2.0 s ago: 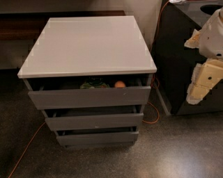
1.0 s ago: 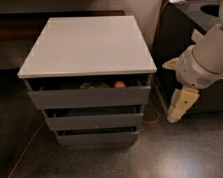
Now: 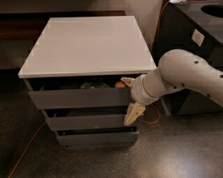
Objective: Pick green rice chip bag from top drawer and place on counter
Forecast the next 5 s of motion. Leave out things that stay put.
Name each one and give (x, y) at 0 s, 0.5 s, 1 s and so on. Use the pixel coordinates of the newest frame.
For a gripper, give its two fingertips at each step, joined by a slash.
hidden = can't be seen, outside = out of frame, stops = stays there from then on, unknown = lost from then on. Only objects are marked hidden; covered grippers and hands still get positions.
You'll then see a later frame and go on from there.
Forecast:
green rice chip bag: (94, 83) (94, 83) (94, 83) (94, 83) (94, 83) (94, 84) (93, 86) (94, 88) (93, 90) (93, 91) (93, 93)
gray drawer: (90, 92) (90, 92) (90, 92) (90, 92) (90, 92) (90, 92) (90, 94) (90, 97) (90, 99) (89, 100) (89, 102)
orange: (120, 86) (120, 86) hidden hidden hidden hidden hidden hidden (122, 95) hidden hidden
robot gripper: (122, 79)/(126, 124) (109, 82)/(114, 125) (101, 84)/(106, 124) (97, 83)/(101, 120) (96, 82)/(99, 115) (95, 84)/(97, 110) (95, 89)/(95, 102) (97, 94)/(96, 107) (98, 96)/(97, 109) (98, 98)/(98, 110) (101, 102)/(102, 112)

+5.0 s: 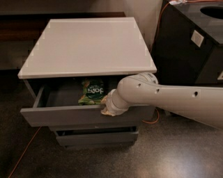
green rice chip bag: (93, 93) (93, 94) (93, 96) (93, 100) (94, 102) (94, 104) (94, 105) stops
gray drawer: (89, 102) (89, 103) (89, 105) (89, 109) (89, 110) (89, 112) (89, 113) stops
white bowl: hidden hidden (117, 72) (117, 75) (117, 77) (117, 78) (118, 80) (118, 80) (118, 81) (118, 81) hidden
green can: hidden hidden (74, 77) (73, 80) (73, 81) (73, 83) (73, 84) stops
robot gripper: (101, 102)/(102, 112) (102, 103)/(102, 115) (103, 107)/(103, 121) (105, 113)/(106, 124) (106, 116)/(107, 127) (107, 119)/(108, 130) (108, 122)/(109, 132) (109, 124)/(110, 133) (112, 121)/(113, 126) (102, 90)/(113, 124) (90, 75)/(111, 120)

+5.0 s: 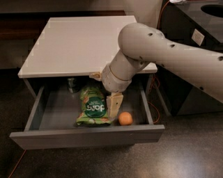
green rice chip bag: (94, 106) (94, 106) (94, 106) (94, 106) (94, 106) (94, 106) (94, 106) (94, 106) (92, 106) (90, 105) (86, 101)
robot gripper: (90, 75)/(111, 120) (82, 82)/(112, 116) (74, 89)/(114, 112) (70, 96)/(115, 108) (72, 102)/(116, 107) (72, 108)/(113, 107) (72, 111)/(110, 108) (74, 113)/(108, 108) (79, 111)/(104, 107) (81, 108)/(100, 105) (78, 103)/(97, 102)

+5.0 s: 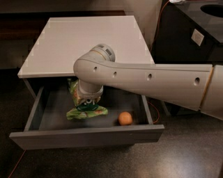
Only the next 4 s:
green rice chip bag: (86, 101) (84, 98) (82, 92) (83, 82) (87, 68) (92, 53) (98, 44) (103, 45) (106, 56)
robot gripper: (78, 103)/(97, 102) (75, 100)/(96, 97) (73, 94)/(95, 91) (74, 83)/(97, 81) (78, 68)/(101, 67) (83, 52)/(105, 53) (90, 41)/(110, 45) (94, 37)/(116, 43) (94, 37)/(118, 45)

